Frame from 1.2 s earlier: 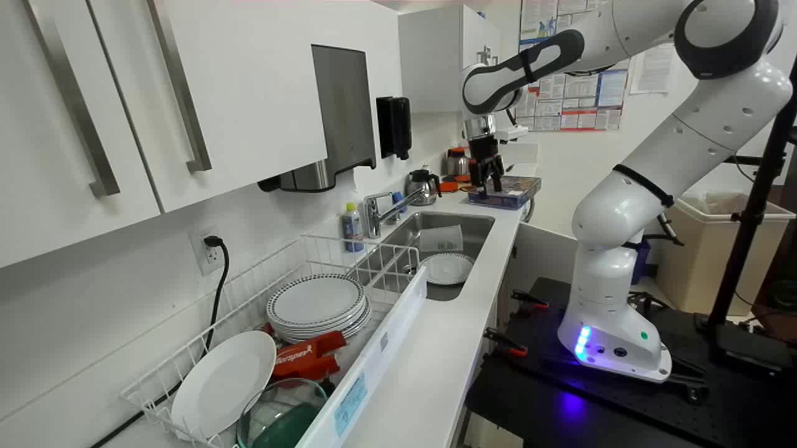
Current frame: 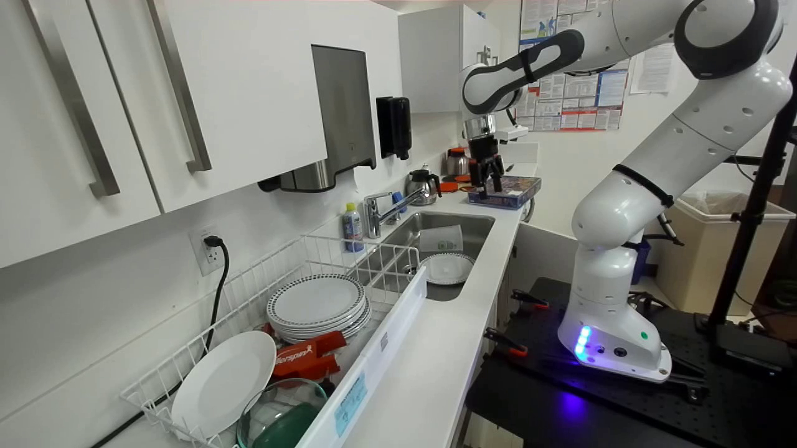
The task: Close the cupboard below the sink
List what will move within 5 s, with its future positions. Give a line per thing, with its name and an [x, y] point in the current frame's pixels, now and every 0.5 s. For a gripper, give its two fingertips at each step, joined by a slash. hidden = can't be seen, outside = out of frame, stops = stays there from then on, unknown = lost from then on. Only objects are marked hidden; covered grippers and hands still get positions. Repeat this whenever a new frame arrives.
gripper: [496, 192]/[483, 199] [506, 188]/[489, 194] [547, 190]/[524, 192] [550, 192]/[528, 195] [560, 194]/[536, 195] [585, 206]/[560, 205] [596, 223]/[580, 222] [590, 228]/[587, 227] [581, 240]/[581, 240] [579, 246]/[578, 246] [563, 253]/[562, 253]

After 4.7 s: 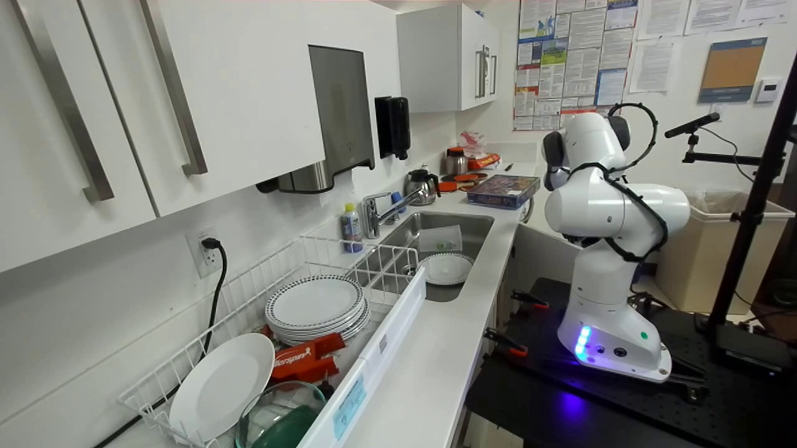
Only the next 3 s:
grey cupboard door: [545, 274] [537, 281] [529, 284] [520, 284] [512, 284] stops
gripper: [573, 249]/[573, 249] [553, 256]/[553, 255] [536, 256]/[536, 256] [523, 256]/[523, 256] [527, 244]/[526, 243] [552, 210]/[552, 210] [560, 177]/[560, 177]

